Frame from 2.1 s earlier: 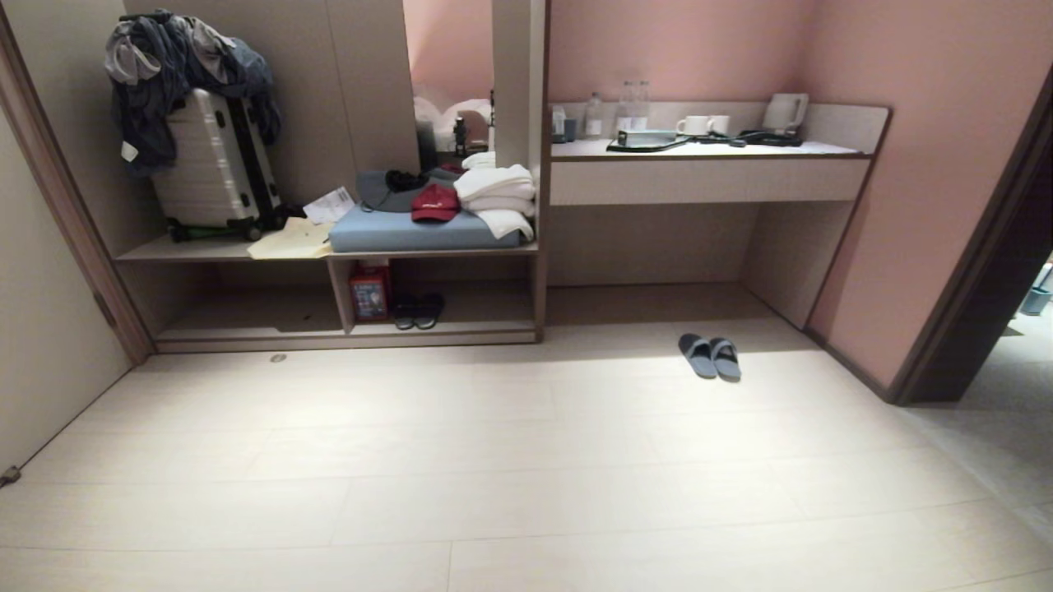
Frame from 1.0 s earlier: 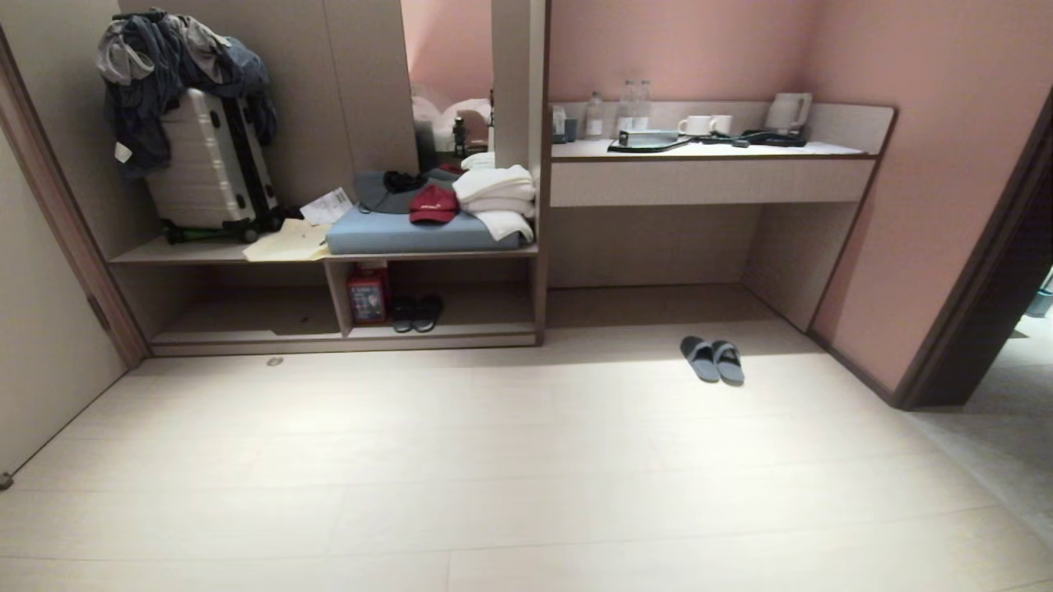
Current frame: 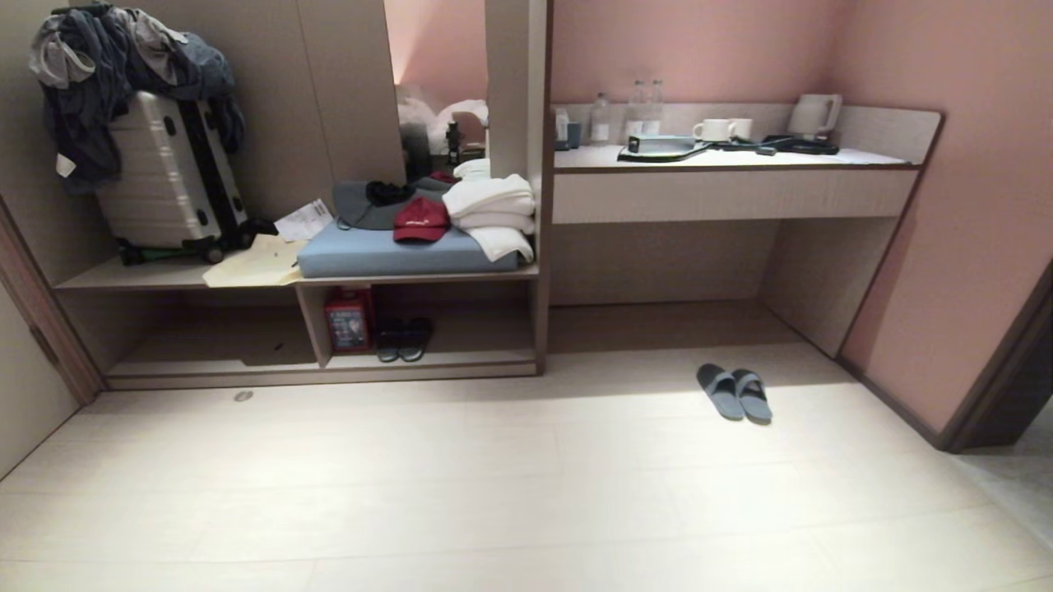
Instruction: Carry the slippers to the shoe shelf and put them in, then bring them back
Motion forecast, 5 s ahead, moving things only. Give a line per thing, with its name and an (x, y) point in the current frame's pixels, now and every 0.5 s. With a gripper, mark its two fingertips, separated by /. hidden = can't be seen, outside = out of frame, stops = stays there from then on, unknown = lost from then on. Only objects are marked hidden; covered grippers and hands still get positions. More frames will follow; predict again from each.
gray slipper: (719, 391) (733, 411) (747, 433) (764, 458) (782, 487) (803, 518) (828, 553) (834, 566) (808, 568) (772, 571) (733, 573)
gray slipper: (752, 396) (767, 415) (783, 437) (802, 463) (824, 493) (848, 525) (876, 561) (885, 574) (860, 577) (824, 579) (784, 583)

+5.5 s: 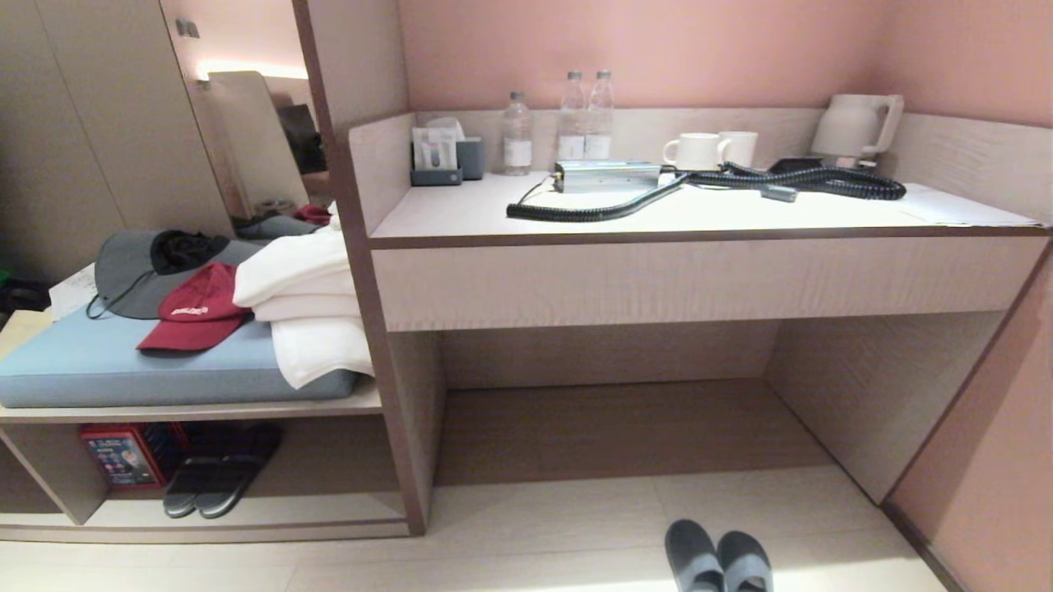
gray slipper: (696, 576) (673, 576) (650, 577) (651, 561) (651, 545) (653, 527) (655, 507) (659, 486) (663, 464) (669, 443) (677, 423)
gray slipper: (747, 585) (724, 587) (701, 589) (702, 573) (702, 558) (704, 541) (706, 522) (710, 500) (715, 479) (723, 460) (733, 441)

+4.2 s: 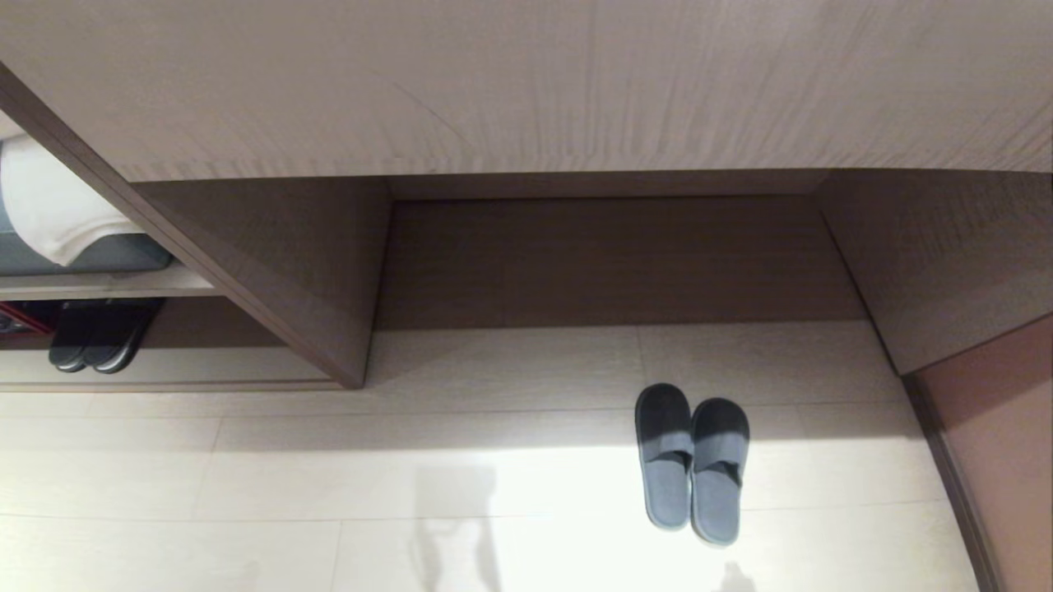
gray slipper: (665, 455) (672, 435) (681, 416) (690, 397) (703, 377) (719, 359) (740, 340) (754, 329) stops
gray slipper: (717, 470) (727, 452) (738, 433) (750, 413) (768, 396) (788, 379) (813, 363) (831, 353) stops
robot's right gripper: outside outside outside outside outside outside outside outside outside (1031, 478)/(1034, 478) (863, 390)/(887, 389)

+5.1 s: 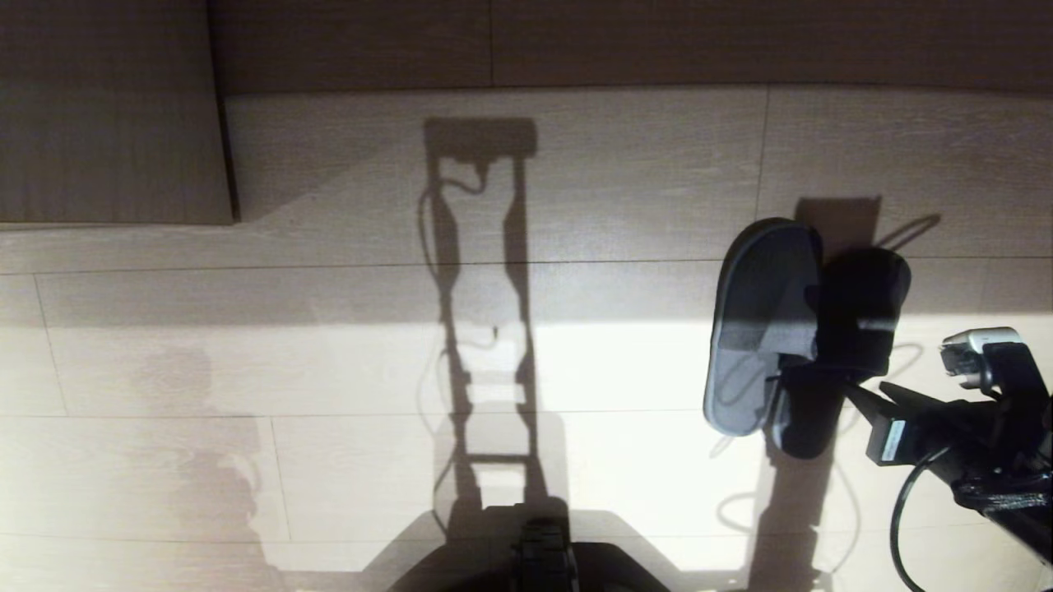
gray slipper: (758, 326) (758, 326) (758, 326) (757, 324) (755, 317) (755, 312) (761, 308) (803, 307) (980, 373) hidden (1048, 585)
gray slipper: (836, 350) (838, 347) (841, 344) (843, 337) (845, 324) (842, 318) (841, 315) (887, 293) hidden hidden hidden
robot's right gripper: (852, 386)/(884, 385) (795, 382)/(860, 377) (774, 372)/(850, 366) (760, 340)/(839, 332) (754, 322)/(835, 310) (771, 320)/(815, 313) (793, 312)/(796, 312) (832, 301)/(835, 300) (1013, 311)/(1017, 310) outside outside

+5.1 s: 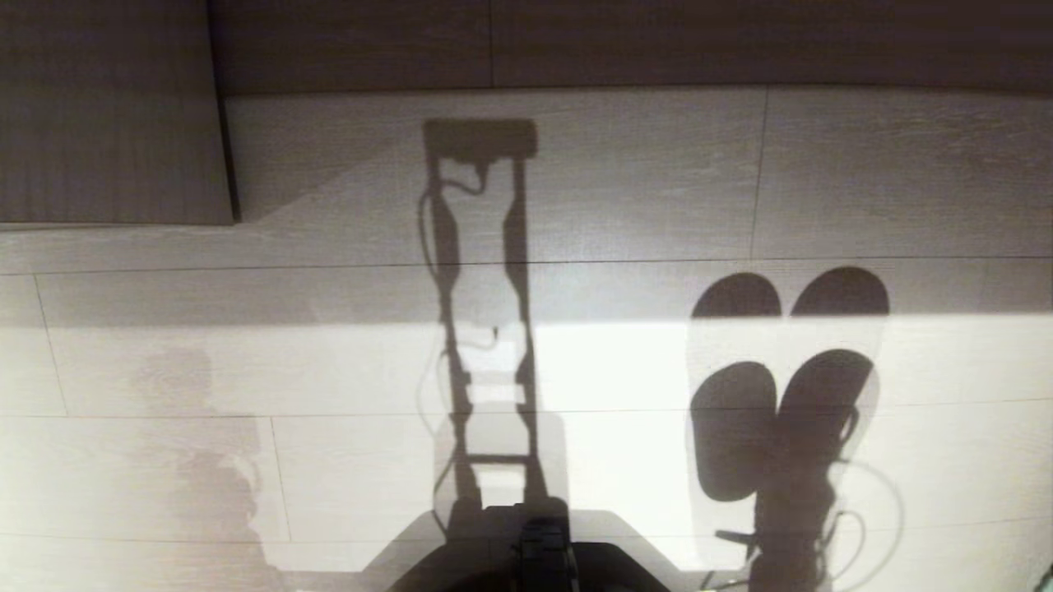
gray slipper: (1048, 585) (1033, 563) stops

